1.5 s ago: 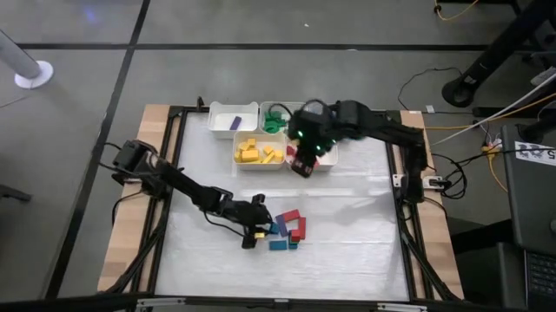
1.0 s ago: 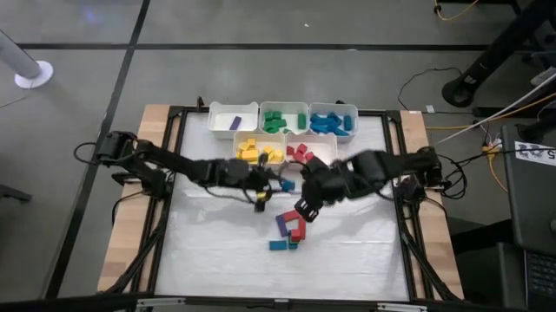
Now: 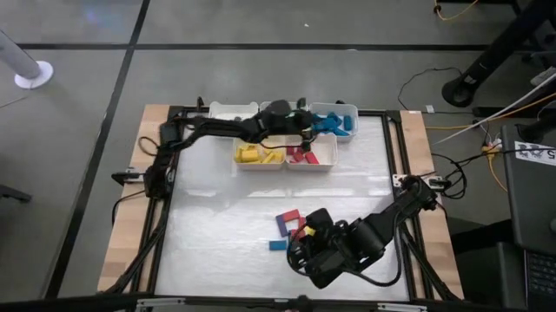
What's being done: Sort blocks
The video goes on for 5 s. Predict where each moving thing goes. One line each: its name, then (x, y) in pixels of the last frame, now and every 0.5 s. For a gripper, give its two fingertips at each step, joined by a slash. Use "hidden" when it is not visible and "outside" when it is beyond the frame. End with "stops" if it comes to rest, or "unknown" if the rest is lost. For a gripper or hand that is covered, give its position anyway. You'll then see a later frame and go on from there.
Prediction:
robot's left gripper: (326, 121)/(327, 128) (325, 108)/(328, 114) (324, 106)/(328, 116) (298, 107)/(299, 118) (251, 130)/(251, 141) (234, 150)/(232, 161) (233, 156)/(231, 166) stops
robot's right gripper: (299, 242)/(307, 238) (299, 253)/(308, 249) (299, 254)/(307, 249) (296, 248)/(305, 244) (290, 245)/(299, 241) (292, 239)/(301, 238) (290, 234)/(299, 233) (292, 234)/(301, 232) (291, 235)/(299, 234) (290, 238)/(298, 237) (288, 237)/(294, 236)

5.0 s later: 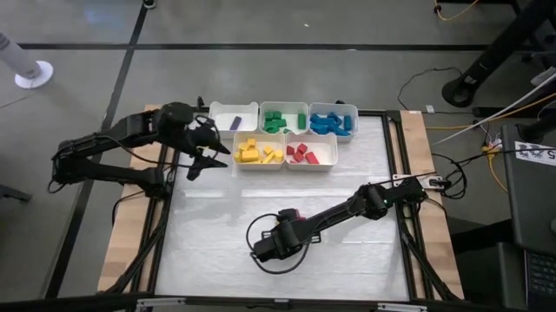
robot's left gripper: (230, 154)/(227, 165) (204, 156)/(202, 166) (196, 160)/(194, 169) (203, 161)/(202, 170) (213, 166)/(210, 175) (213, 174)/(209, 183) (216, 175)/(213, 185) (210, 173)/(205, 183) (213, 171)/(210, 180) (229, 182)/(225, 191) (229, 182)/(225, 191)
robot's right gripper: (288, 237)/(294, 236) (284, 184)/(290, 182) (296, 153)/(301, 148) (303, 155)/(309, 150) (301, 154)/(307, 150) (302, 149)/(308, 145) (296, 149)/(301, 145) (298, 147)/(306, 140) (301, 157)/(310, 148) (291, 194)/(302, 185) (273, 229)/(285, 225)

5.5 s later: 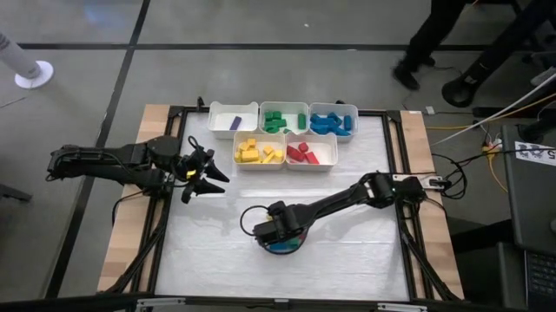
robot's left gripper: (229, 182)/(225, 191) (229, 182)/(225, 191) (229, 182)/(225, 191) (229, 178)/(227, 183) (232, 181)/(233, 184) (233, 180)/(234, 183) (233, 183)/(235, 186) (235, 184)/(236, 186) (237, 183)/(237, 184) (237, 182)/(237, 183) (237, 160)/(238, 161)
robot's right gripper: (276, 233)/(287, 228) (278, 229)/(285, 226) (277, 231)/(282, 229) (250, 204)/(254, 199) (236, 191)/(240, 186) (244, 194)/(247, 189) (239, 191)/(243, 186) (237, 189)/(241, 183) (238, 188)/(242, 183) (235, 191)/(243, 182) (251, 184)/(260, 173)

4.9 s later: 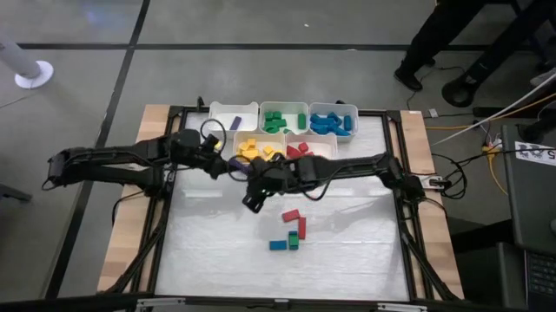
purple block: (241, 166) (233, 134) hidden hidden hidden hidden (222, 124) stops
red rectangular block: (291, 215) (291, 215) (291, 215) (291, 215) hidden hidden hidden hidden hidden (311, 147) (317, 146)
robot's left gripper: (238, 169)/(238, 170) (222, 123)/(224, 124) (221, 120)/(225, 122) (225, 121)/(231, 125) (223, 113)/(229, 116) (217, 120)/(222, 124) (224, 136)/(227, 140) (232, 165)/(232, 171) (230, 189)/(228, 195) (233, 195)/(230, 202) (234, 196)/(231, 203)
robot's right gripper: (247, 186)/(256, 175) (258, 196)/(265, 184) (258, 197)/(265, 186) (283, 197)/(289, 185) (286, 219)/(287, 206) (289, 223)/(289, 211) (290, 218)/(290, 210) (284, 212)/(285, 206) (292, 176)/(292, 170) (301, 148)/(303, 139) (299, 155)/(304, 144)

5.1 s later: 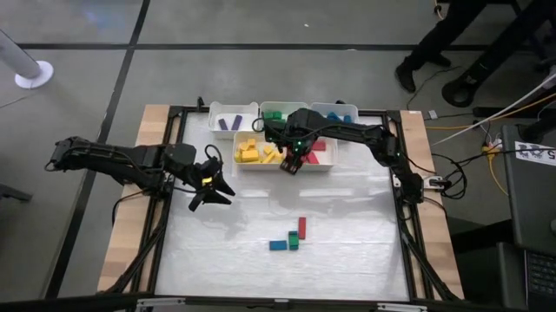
blue rectangular block: (278, 245) (278, 245) hidden hidden hidden hidden hidden hidden (341, 124) stops
robot's left gripper: (234, 195)/(231, 203) (235, 194)/(232, 201) (238, 186)/(236, 194) (238, 186)/(236, 194) (238, 186)/(236, 194) (238, 186)/(236, 194) (238, 186)/(236, 193) (238, 186)/(236, 193) (242, 177)/(242, 184) (268, 178)/(268, 184) (283, 192)/(282, 200)
robot's right gripper: (297, 162)/(303, 151) (276, 214)/(280, 202) (277, 249)/(277, 234) (281, 248)/(282, 235) (280, 249)/(281, 237) (276, 244)/(277, 242) (283, 201)/(283, 198) (305, 148)/(305, 146) (336, 128)/(337, 125) (343, 122)/(344, 118) (347, 126)/(351, 120)

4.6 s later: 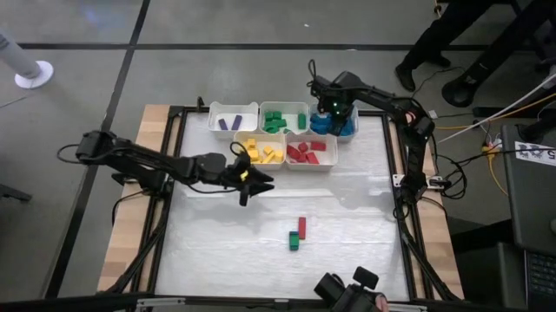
robot's left gripper: (273, 181)/(274, 187) (288, 194)/(286, 204) (294, 189)/(292, 200) (287, 203)/(285, 213) (282, 208)/(278, 218) (274, 206)/(271, 216) stops
robot's right gripper: (342, 123)/(344, 119) (352, 130)/(356, 123) (330, 151)/(335, 146) (313, 203)/(318, 196) (288, 257)/(293, 249) (295, 233)/(304, 231) (292, 224)/(301, 223) (294, 222)/(303, 221) (299, 226)/(307, 225) (298, 228)/(306, 227) (299, 229)/(303, 228)

